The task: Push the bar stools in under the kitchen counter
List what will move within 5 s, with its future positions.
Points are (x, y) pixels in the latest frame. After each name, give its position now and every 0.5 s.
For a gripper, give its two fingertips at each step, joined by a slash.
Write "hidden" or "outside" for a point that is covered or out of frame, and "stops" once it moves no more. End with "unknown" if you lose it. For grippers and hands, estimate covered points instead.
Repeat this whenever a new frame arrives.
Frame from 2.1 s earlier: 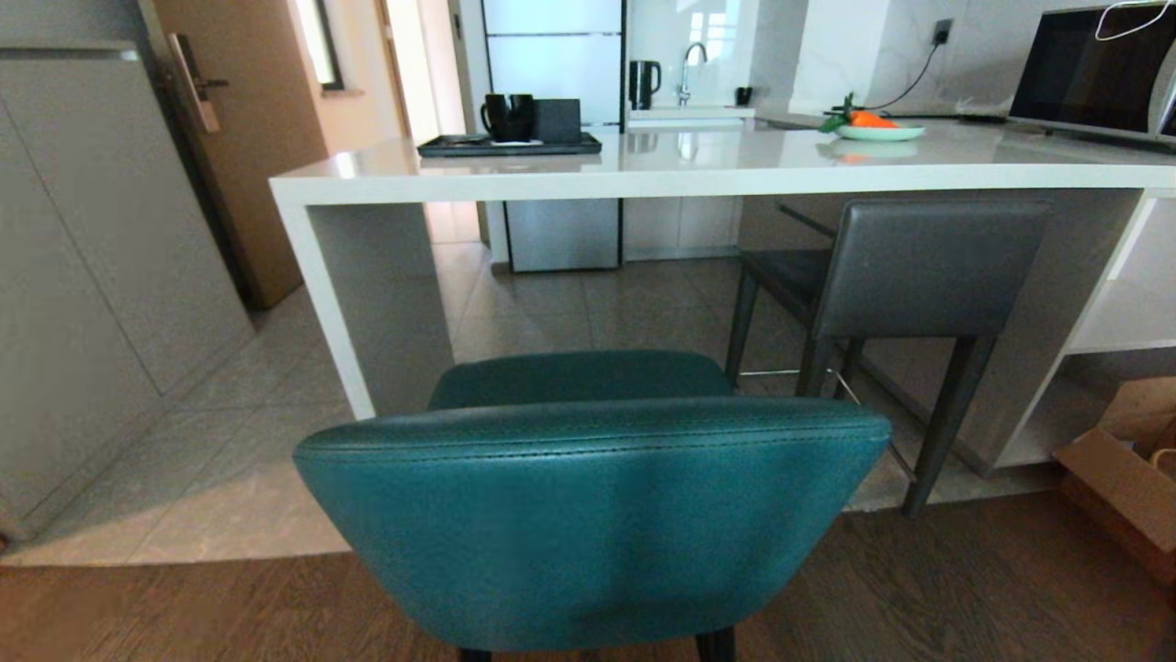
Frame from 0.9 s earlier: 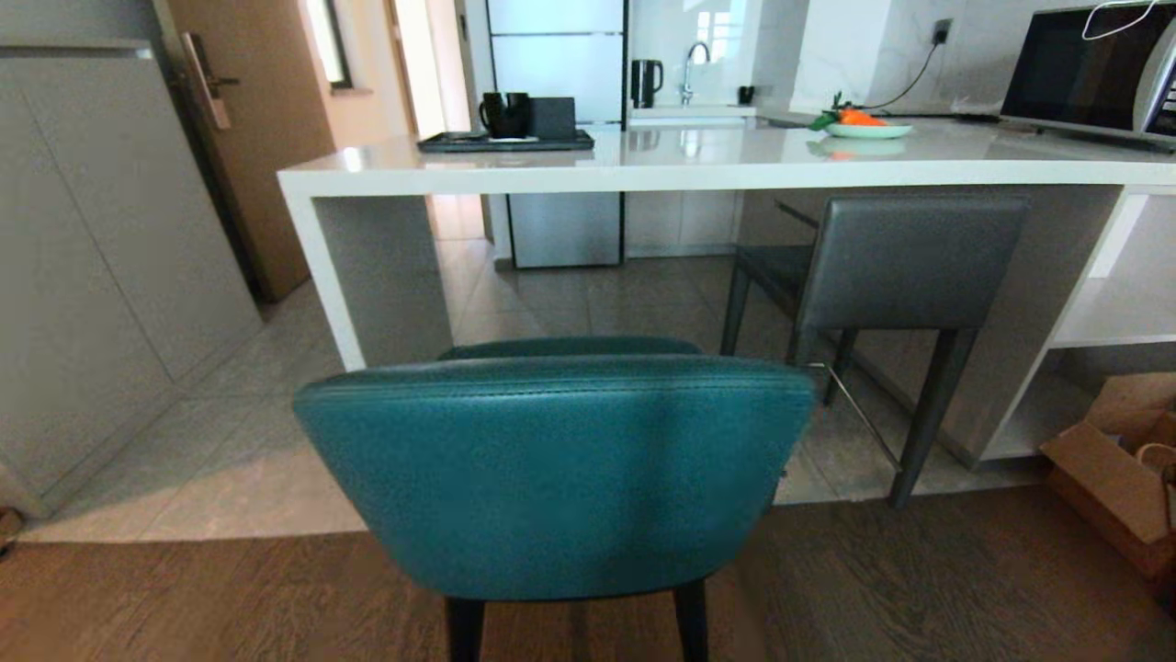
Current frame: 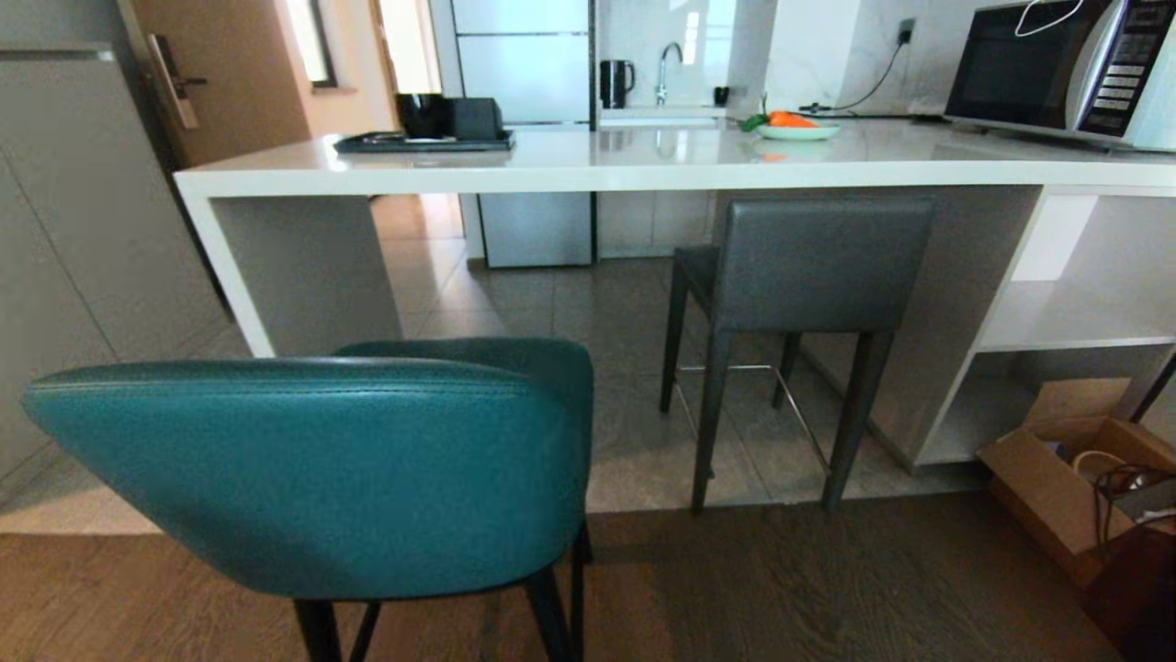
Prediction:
gray leather bar stool: (797, 331) (762, 331) stops

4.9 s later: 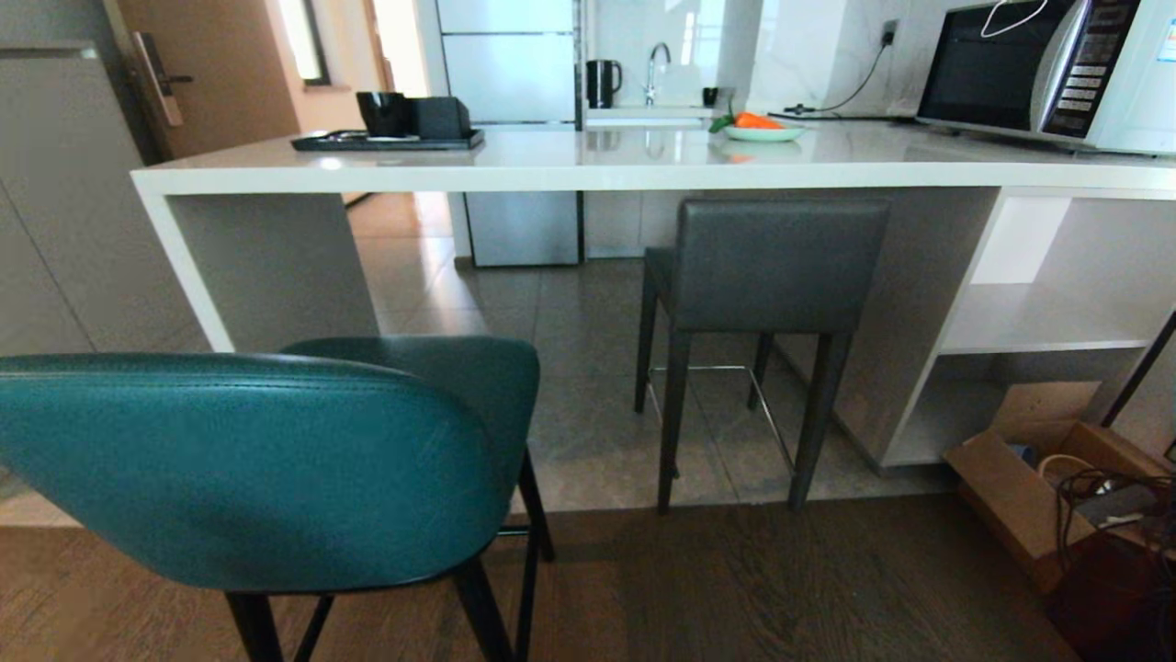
gray leather bar stool: (759, 331) (718, 331) (673, 333) (646, 334) (622, 334) (621, 350) (629, 376) (637, 410) (648, 445) (652, 460) (652, 460)

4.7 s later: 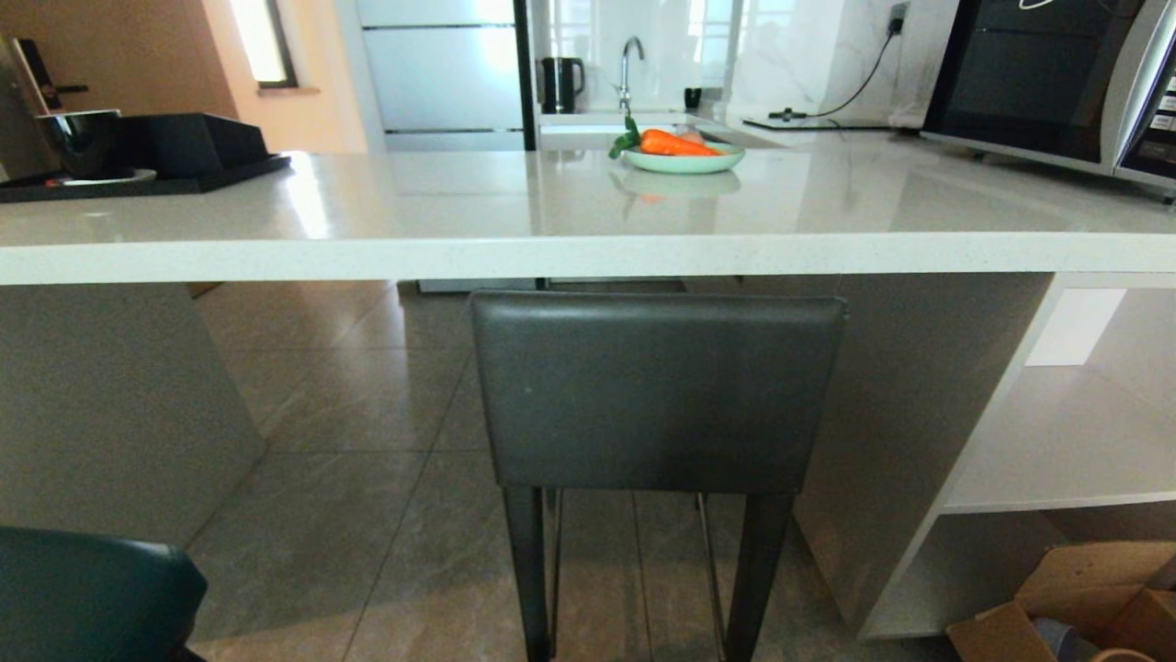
robot's left gripper: outside outside (22, 618)/(25, 620) (333, 397)/(335, 398) (453, 438)/(455, 438) (475, 552)/(477, 552) (489, 557)/(491, 557) (513, 549)/(541, 551) (504, 541)/(556, 545) (508, 511)/(567, 515) (509, 492)/(572, 497)
robot's right gripper: outside outside outside (994, 495)/(995, 494) (910, 502)/(911, 501) (878, 598)/(880, 598) (823, 618)/(826, 618) (780, 604)/(782, 604) (776, 583)/(778, 583) (767, 553)/(770, 553) (782, 525)/(784, 525)

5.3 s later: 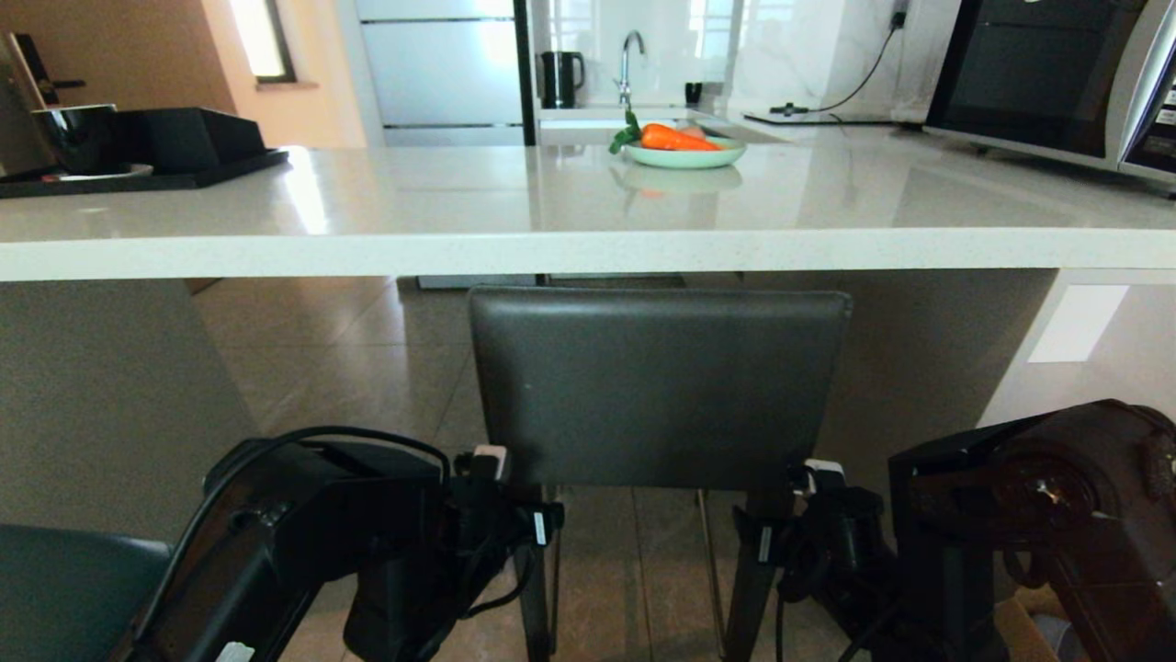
gray leather bar stool: (652, 460) (651, 452) (654, 451) (657, 457) (662, 478) (671, 493) (668, 492) (663, 487) (658, 479) stops
robot's left gripper: (513, 478)/(575, 482) (516, 457)/(579, 463) (531, 461)/(561, 463) (534, 468)/(565, 471) (523, 508)/(556, 513) (524, 534)/(560, 541) (523, 521)/(558, 526) stops
robot's right gripper: (772, 505)/(774, 505) (764, 498)/(766, 498) (769, 501)/(771, 501) (770, 504)/(772, 504) (780, 518)/(782, 518) (789, 542)/(791, 542) (784, 537)/(787, 537) (786, 538)/(788, 538) (789, 540)/(791, 541) (806, 562)/(809, 562) (826, 547)/(829, 547)

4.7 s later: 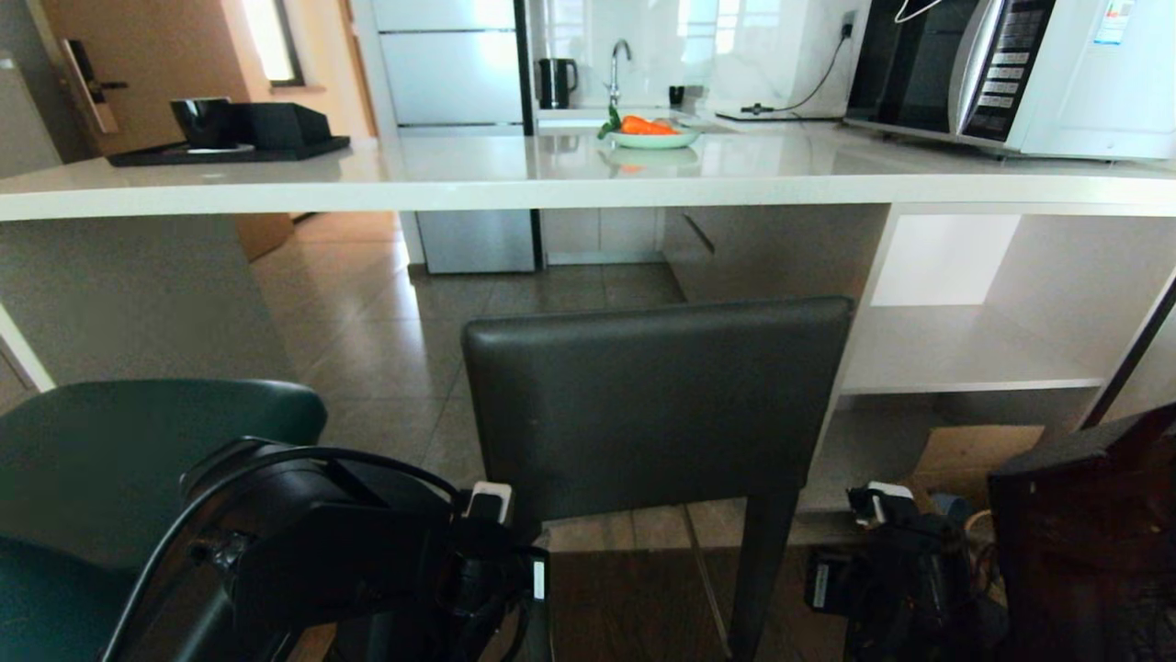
robot's right gripper: (817, 540)/(820, 540) (819, 557)/(821, 557) (791, 539)/(793, 538) (767, 504)/(769, 503) (765, 488)/(767, 487) (765, 490)/(767, 490) (766, 492)/(768, 491) (776, 511)/(779, 510) (778, 545)/(780, 545) (803, 551)/(805, 551) (800, 539)/(802, 538)

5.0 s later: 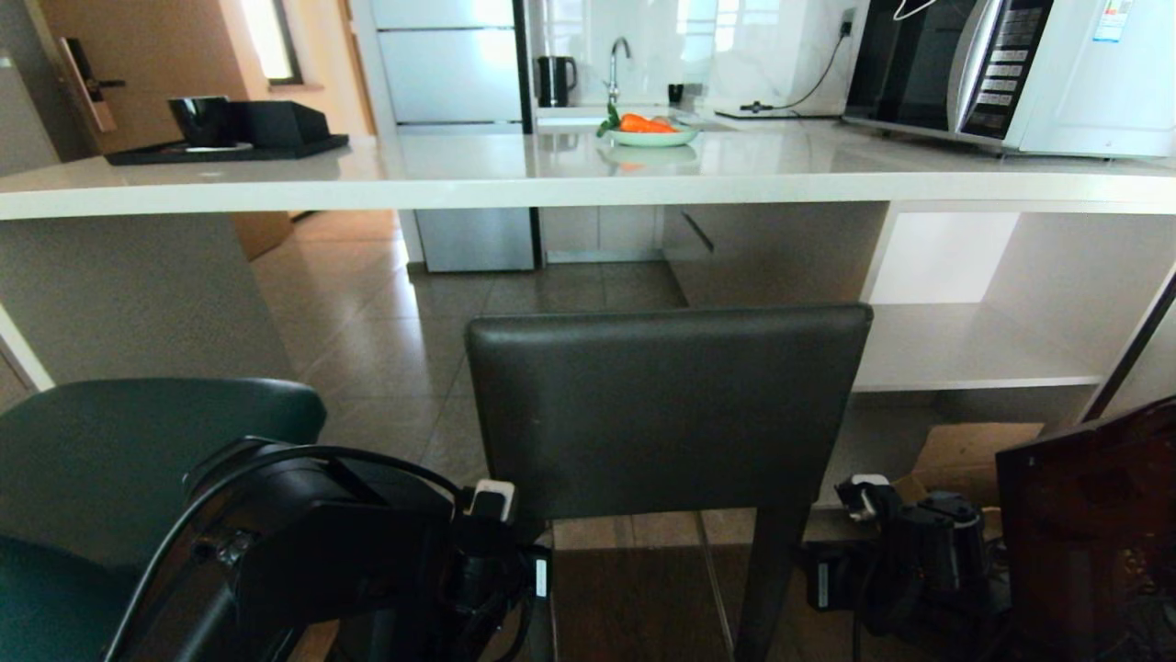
robot's right gripper: (800, 539)/(802, 538) (786, 520)/(788, 520) (772, 507)/(774, 507) (770, 509)/(772, 509) (767, 525)/(769, 525) (772, 524)/(775, 524) (774, 525)/(776, 524) stops

